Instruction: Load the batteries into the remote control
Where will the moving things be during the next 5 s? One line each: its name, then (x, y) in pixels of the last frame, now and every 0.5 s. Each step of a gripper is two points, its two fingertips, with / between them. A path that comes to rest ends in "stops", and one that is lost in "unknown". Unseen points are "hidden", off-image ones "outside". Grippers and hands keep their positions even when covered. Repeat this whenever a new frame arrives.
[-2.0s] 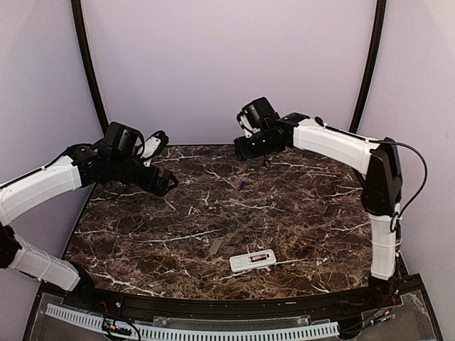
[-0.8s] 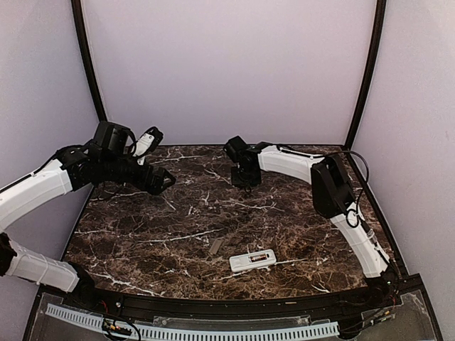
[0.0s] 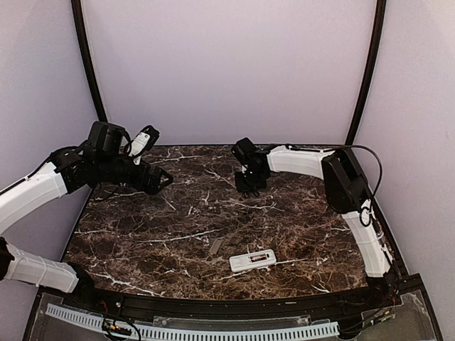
small blue battery: hidden hidden (198, 140) (188, 142) (182, 141) (181, 136) (182, 137) hidden hidden (176, 152) (177, 167)
robot's left gripper: (150, 168)/(172, 179) (148, 166)/(170, 177) (157, 161)/(167, 174) (182, 154)/(187, 172) (186, 146)/(188, 163) (187, 138)/(190, 151) (188, 135)/(190, 145) (189, 138)/(189, 142) (182, 143)/(183, 145) (177, 158)/(179, 160) (178, 176)/(179, 178)
robot's right gripper: (244, 190)/(246, 190) (235, 180)/(236, 180) (203, 134)/(204, 133) (176, 135)/(177, 133) (174, 131)/(175, 130) (174, 124)/(175, 123) (175, 127)/(176, 126) (175, 130)/(176, 129) (173, 139)/(185, 126) (208, 135)/(226, 132) (187, 160)/(202, 161)

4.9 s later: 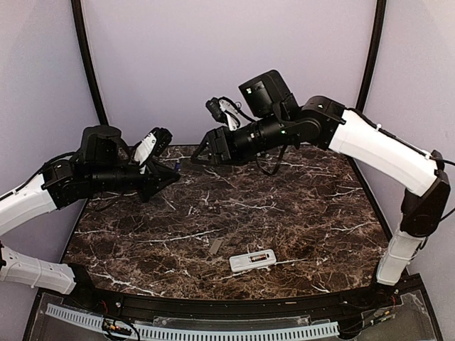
small blue battery: (177, 166) (178, 171) (181, 175) (201, 187) (238, 184) (257, 190) (252, 205) (257, 204) (266, 212) (268, 219) (266, 225)
robot's left gripper: (178, 175)/(179, 177) (180, 178)/(181, 180) (181, 180)/(183, 182) (182, 177)/(193, 194) (177, 171)/(193, 188) (186, 154)/(209, 165) (167, 169)/(191, 180) (178, 183)/(196, 195) (204, 220)/(215, 241) (216, 241)/(224, 267) (220, 253)/(226, 282)
robot's right gripper: (192, 160)/(208, 160) (176, 166)/(183, 168) (180, 170)/(181, 170) (196, 180)/(197, 180) (244, 183)/(245, 184) (259, 184)/(260, 184) (253, 199)/(254, 199) (259, 201)/(260, 202) (273, 206)/(273, 207) (269, 209)/(269, 210) (269, 218)/(270, 218)

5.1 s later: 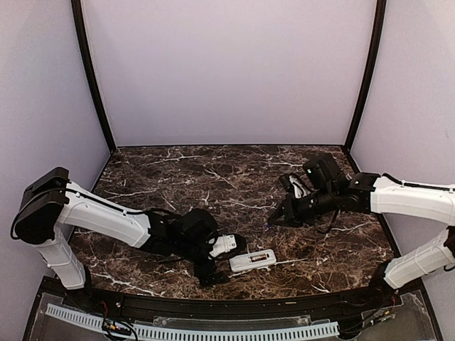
small blue battery: (266, 227) (269, 241) (266, 252) (262, 255) stops
robot's left gripper: (223, 253)/(229, 281) (231, 253)/(237, 276) (233, 259)/(238, 273) (235, 261)/(240, 274) stops
robot's right gripper: (269, 221)/(270, 221) (273, 239)/(274, 239) (266, 248)/(267, 249) (262, 251)/(263, 251) (265, 254)/(266, 254) (261, 254)/(262, 255) (262, 256)/(269, 258) (267, 252)/(273, 252) (265, 254)/(265, 254) (263, 255)/(263, 255) (259, 254)/(262, 254)

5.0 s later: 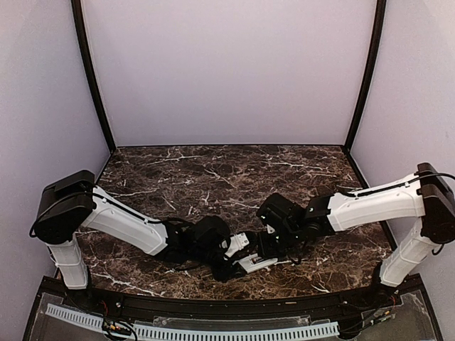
robot's left gripper: (238, 263)/(244, 275) (238, 263)/(244, 275) (238, 263)/(244, 275) (238, 263)/(244, 275) (239, 262)/(244, 275) (238, 262)/(244, 275) (238, 260)/(245, 277) (223, 258)/(232, 277) (182, 210)/(204, 223) (144, 210)/(172, 216) (137, 211)/(165, 216)
robot's right gripper: (259, 253)/(262, 253) (266, 249)/(272, 249) (267, 258)/(271, 257) (265, 255)/(268, 255) (267, 257)/(267, 257) (267, 255)/(270, 255) (262, 254)/(263, 254) (258, 242)/(260, 242) (237, 211)/(258, 212) (204, 228)/(235, 226) (203, 230)/(230, 231)

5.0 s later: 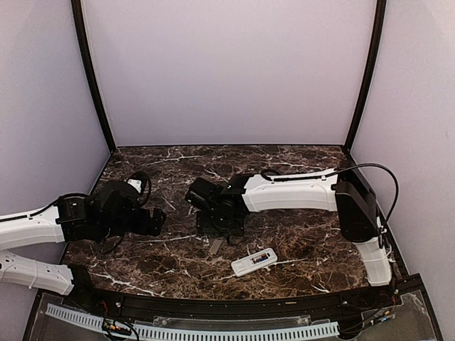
grey battery cover: (215, 247) hidden hidden hidden hidden hidden hidden (217, 205) (217, 206) (215, 206) (212, 202)
robot's left gripper: (137, 211)/(165, 216) (138, 211)/(166, 217) (139, 210)/(167, 216) (139, 211)/(167, 217) (139, 211)/(167, 217) (139, 211)/(167, 217) (149, 211)/(176, 217) (187, 205)/(203, 209) (203, 200)/(216, 200) (207, 199)/(213, 198) (212, 198)/(212, 197)
robot's right gripper: (203, 230)/(230, 231) (201, 245)/(223, 243) (218, 251)/(234, 247) (227, 249)/(240, 245) (227, 249)/(235, 245) (227, 249)/(232, 246) (229, 244)/(233, 239) (223, 216)/(226, 210) (221, 213)/(223, 206) (218, 212)/(221, 205) (216, 207)/(218, 200)

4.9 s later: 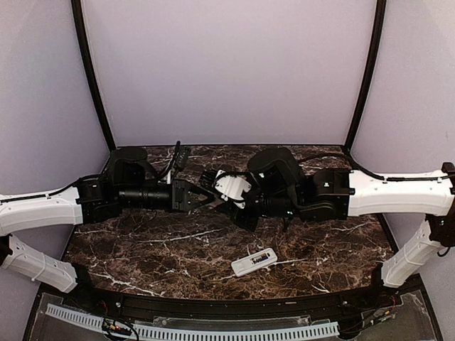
grey battery cover: (213, 203) (208, 190) (210, 175) (213, 170) (213, 169) (215, 169) (241, 182) (256, 245) (261, 253) (259, 256) (259, 257)
robot's left gripper: (211, 198)/(213, 198) (207, 189)/(207, 189) (207, 170)/(207, 170) (211, 166)/(211, 166) (211, 165)/(211, 165) (209, 164)/(211, 168) (179, 163)/(194, 175) (208, 237)/(223, 260) (220, 257)/(231, 281) (224, 258)/(234, 281) (226, 258)/(236, 280)
robot's right gripper: (216, 208)/(219, 201) (209, 214)/(222, 187) (224, 178)/(232, 174) (214, 175)/(215, 174) (213, 174)/(214, 174) (213, 172)/(213, 172) (246, 184)/(246, 184) (261, 243)/(261, 243) (265, 251)/(265, 251) (263, 256)/(263, 256) (263, 256)/(263, 256)

